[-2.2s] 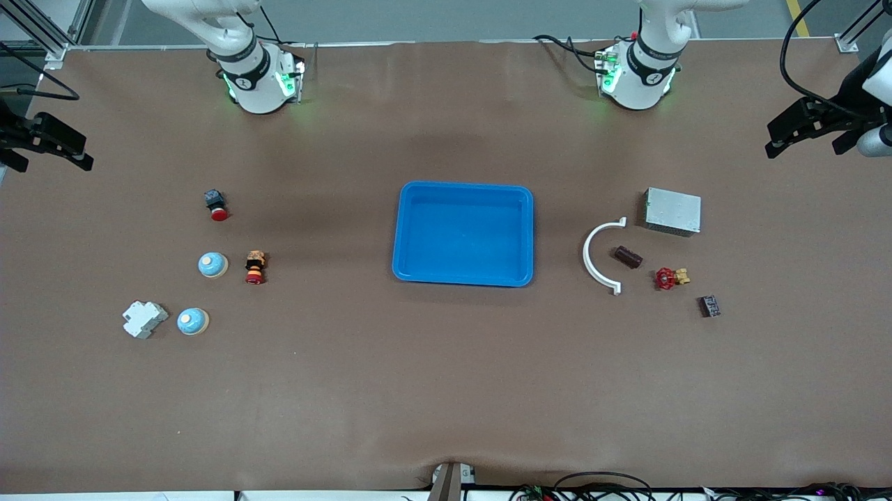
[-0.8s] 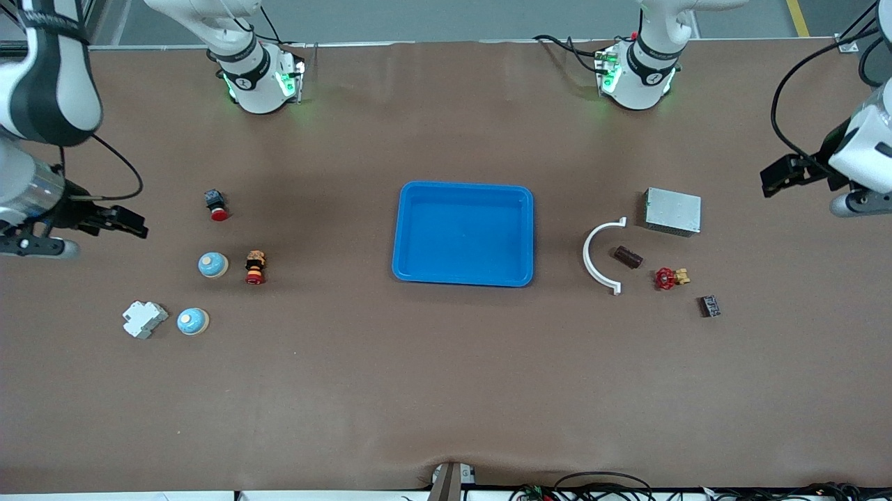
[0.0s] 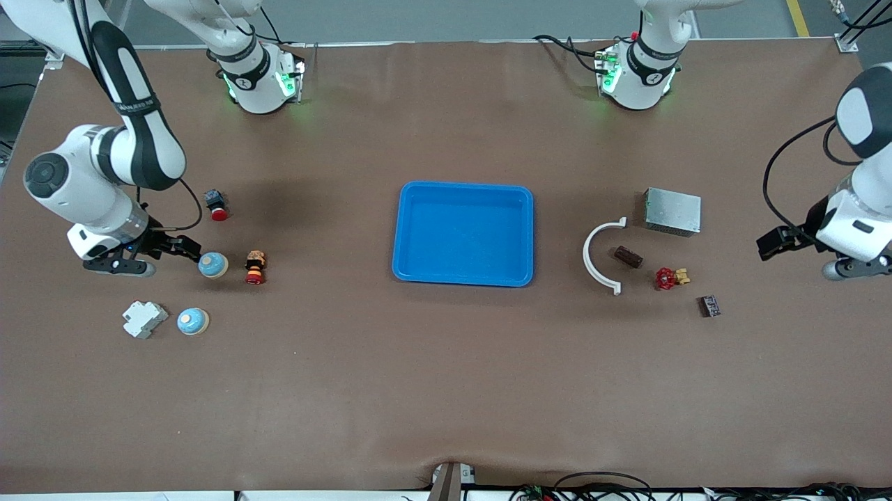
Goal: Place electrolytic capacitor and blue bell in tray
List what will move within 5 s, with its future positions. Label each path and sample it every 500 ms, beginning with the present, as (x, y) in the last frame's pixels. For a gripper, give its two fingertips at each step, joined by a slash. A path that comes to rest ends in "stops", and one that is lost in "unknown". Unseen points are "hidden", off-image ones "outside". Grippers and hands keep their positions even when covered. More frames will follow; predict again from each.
blue bell: (212, 264) (212, 264) (212, 264) (212, 264) (212, 264) (216, 262) (237, 249) (298, 223) (359, 200) (392, 212) (422, 222)
black electrolytic capacitor: (709, 306) (709, 306) (709, 306) (709, 306) (709, 306) (712, 306) (723, 306) (678, 296) (629, 285) (578, 272) (531, 258)
robot's left gripper: (764, 257)/(815, 248) (766, 289)/(811, 280) (755, 306)/(796, 297) (723, 302)/(757, 291) (711, 304)/(742, 292) (706, 308)/(719, 304) (714, 310)/(725, 306) (681, 298)/(692, 292) (618, 289)/(628, 280) (568, 273)/(577, 263) (524, 257)/(532, 247)
robot's right gripper: (161, 256)/(197, 259) (183, 262)/(217, 265) (192, 262)/(226, 266) (194, 261)/(227, 265) (201, 262)/(223, 265) (202, 258)/(225, 261) (224, 242)/(248, 248) (291, 211)/(314, 222) (351, 189)/(373, 203) (395, 201)/(413, 216) (415, 211)/(432, 227)

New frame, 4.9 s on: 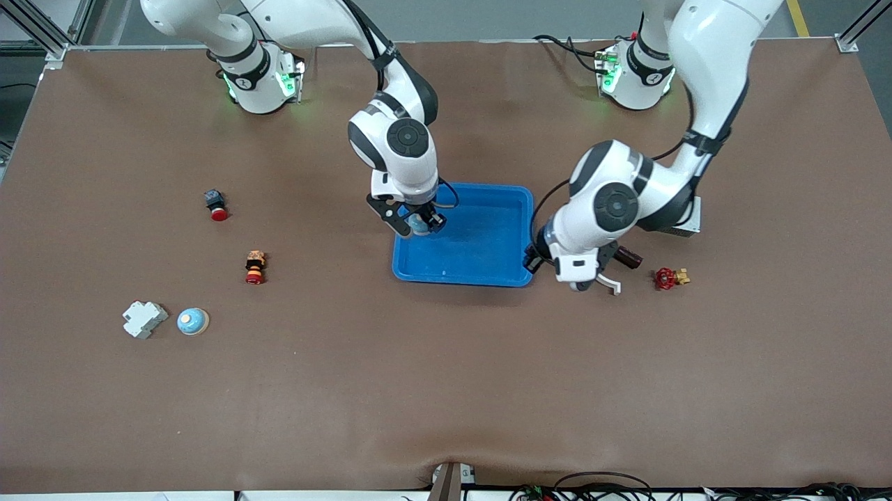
black electrolytic capacitor: (534, 260) (512, 245) (509, 236) (509, 229) stops
robot's left gripper: (530, 260)/(538, 250) (506, 240)/(513, 229) (504, 228)/(512, 216) (505, 248)/(521, 218) (572, 271)/(587, 236) (634, 276)/(649, 244) (630, 266)/(645, 240) (629, 264)/(642, 242) (629, 261)/(635, 249) (625, 265)/(632, 254) (637, 274)/(645, 262)
robot's right gripper: (414, 212)/(431, 227) (422, 206)/(438, 222) (430, 208)/(444, 224) (429, 208)/(444, 224) (431, 208)/(447, 226) (429, 198)/(451, 222) (384, 198)/(416, 220) (247, 248)/(289, 261) (157, 284)/(200, 291) (160, 287)/(198, 294) (170, 297)/(206, 304)

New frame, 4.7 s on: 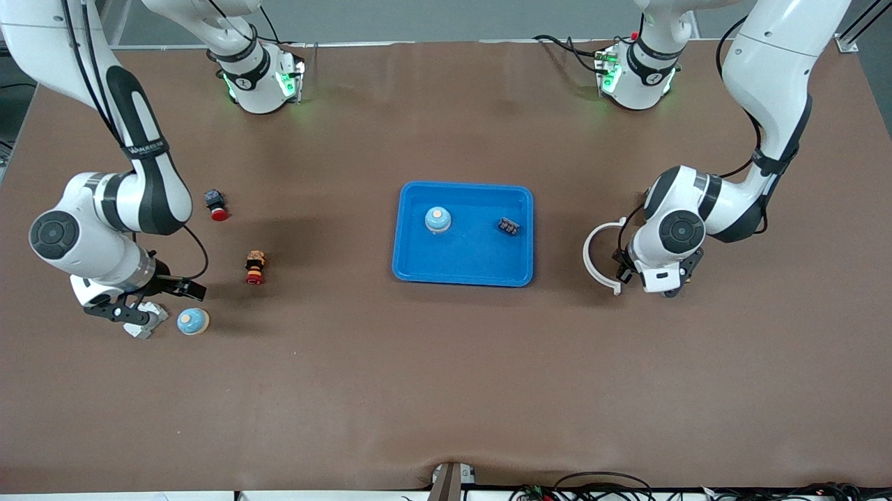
blue bell: (192, 321) (192, 321) (192, 321) (192, 321) (192, 321) (192, 321) (203, 321) (256, 306) (340, 276) (393, 247) (421, 241)
dark brown electrolytic capacitor: (629, 257) (630, 259) (618, 257) (575, 256) (536, 255) (517, 256) hidden hidden hidden (507, 248) (507, 248)
robot's left gripper: (625, 268)/(632, 257) (640, 274)/(648, 262) (617, 265)/(625, 252) (578, 261)/(585, 248) (537, 263)/(542, 249) (506, 263)/(511, 250) (508, 251)/(512, 238) (507, 255)/(511, 242) (507, 271)/(515, 243) (541, 297)/(552, 258) (617, 298)/(638, 259)
robot's right gripper: (163, 290)/(200, 298) (168, 299)/(204, 307) (165, 310)/(200, 317) (166, 315)/(201, 322) (167, 316)/(202, 323) (169, 316)/(204, 323) (179, 322)/(202, 327) (242, 305)/(263, 316) (328, 269)/(348, 284) (398, 224)/(416, 241) (415, 229)/(431, 246)

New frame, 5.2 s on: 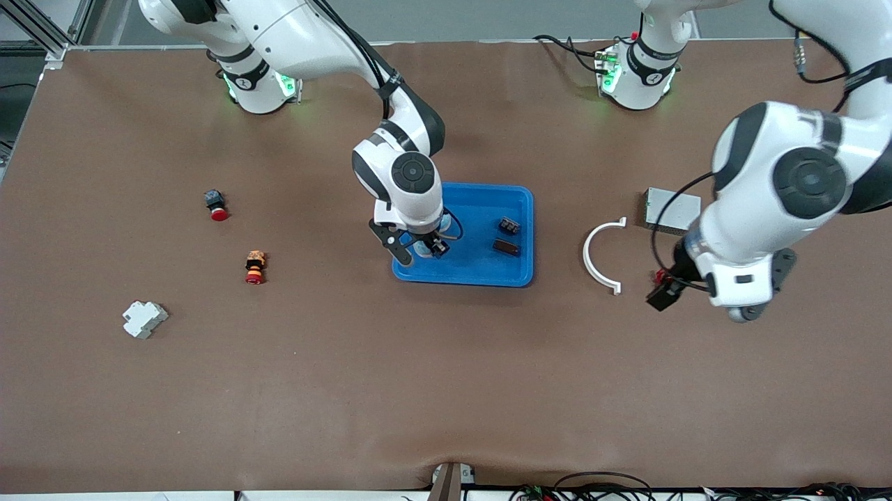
robot's left gripper: (656, 298)/(683, 261) (724, 282)/(767, 256) (756, 263)/(807, 244) (788, 248)/(846, 232) (793, 244)/(853, 230) (821, 215)/(888, 205) (813, 182)/(879, 171) (806, 172)/(873, 163) (803, 171)/(870, 162) (807, 166)/(873, 157) (807, 165)/(874, 155)
robot's right gripper: (419, 234)/(434, 251) (423, 242)/(438, 259) (425, 246)/(440, 263) (425, 246)/(445, 269) (423, 242)/(446, 268) (411, 242)/(438, 267) (292, 266)/(332, 284) (186, 287)/(230, 293) (109, 292)/(157, 291) (85, 266)/(137, 264) (78, 256)/(129, 250)

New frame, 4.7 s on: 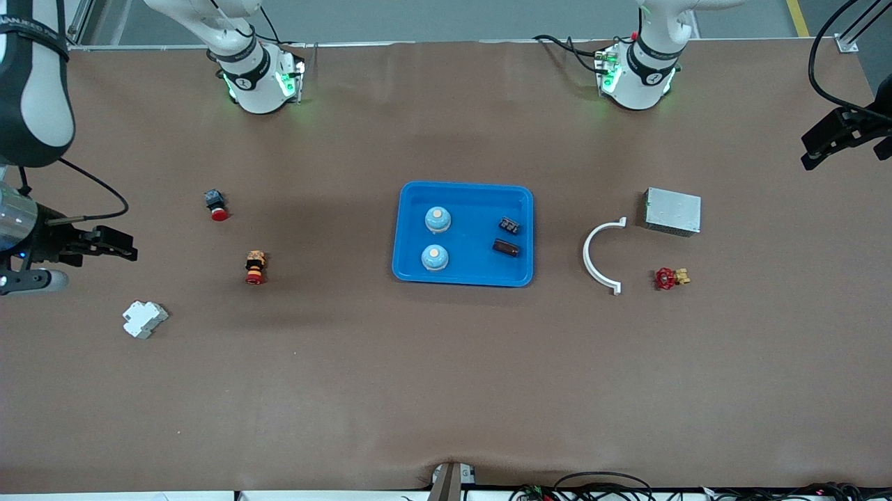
robot's left gripper: (807, 166)/(873, 156) (807, 165)/(874, 155) (788, 162)/(853, 155) (769, 153)/(832, 148) (764, 152)/(826, 148) (758, 151)/(820, 148) stops
robot's right gripper: (83, 261)/(133, 255) (87, 255)/(137, 249) (103, 254)/(153, 249) (105, 253)/(155, 248) (87, 245)/(140, 239) (80, 240)/(136, 232) (65, 237)/(126, 230) (63, 233)/(125, 226) (59, 230)/(120, 224) (38, 224)/(98, 221) (47, 224)/(106, 220)

